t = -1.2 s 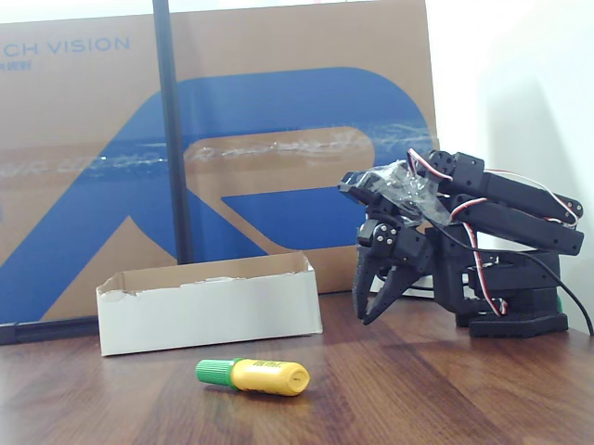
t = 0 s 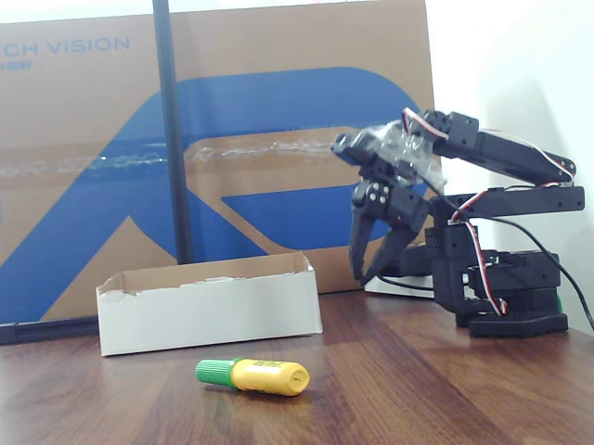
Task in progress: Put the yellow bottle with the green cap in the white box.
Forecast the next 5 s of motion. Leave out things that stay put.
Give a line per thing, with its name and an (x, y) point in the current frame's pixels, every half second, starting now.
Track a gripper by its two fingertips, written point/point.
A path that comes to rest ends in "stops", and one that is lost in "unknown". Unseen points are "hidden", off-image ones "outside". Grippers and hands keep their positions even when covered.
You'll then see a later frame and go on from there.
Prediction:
yellow bottle with green cap: (253, 376) (253, 376) (253, 376) (253, 376) (253, 376) (253, 376) (253, 376) (253, 376) (253, 376) (258, 361) (263, 341)
black robot gripper: (357, 279)/(362, 285) (341, 284)/(346, 289) (326, 288)/(330, 293) (292, 295)/(299, 300) (265, 309)/(282, 314) (250, 328)/(283, 332) (235, 346)/(283, 350) (238, 362)/(290, 362) (245, 378)/(298, 373) (249, 367)/(299, 361) (252, 350)/(299, 342)

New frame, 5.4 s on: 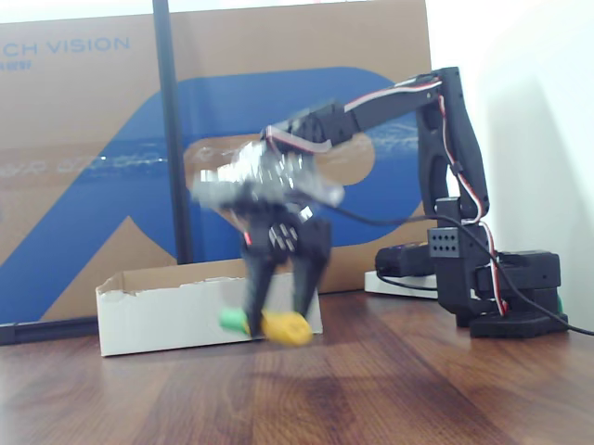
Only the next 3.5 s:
yellow bottle with green cap: (267, 325) (246, 266) (233, 232) (226, 215) (214, 222) (211, 256) hidden hidden
black robot gripper: (254, 337)/(298, 327) (227, 270)/(270, 278) (212, 231)/(251, 249) (205, 209)/(237, 233) (195, 214)/(224, 239) (198, 231)/(225, 253) (227, 238)/(246, 252) (268, 241)/(275, 247)

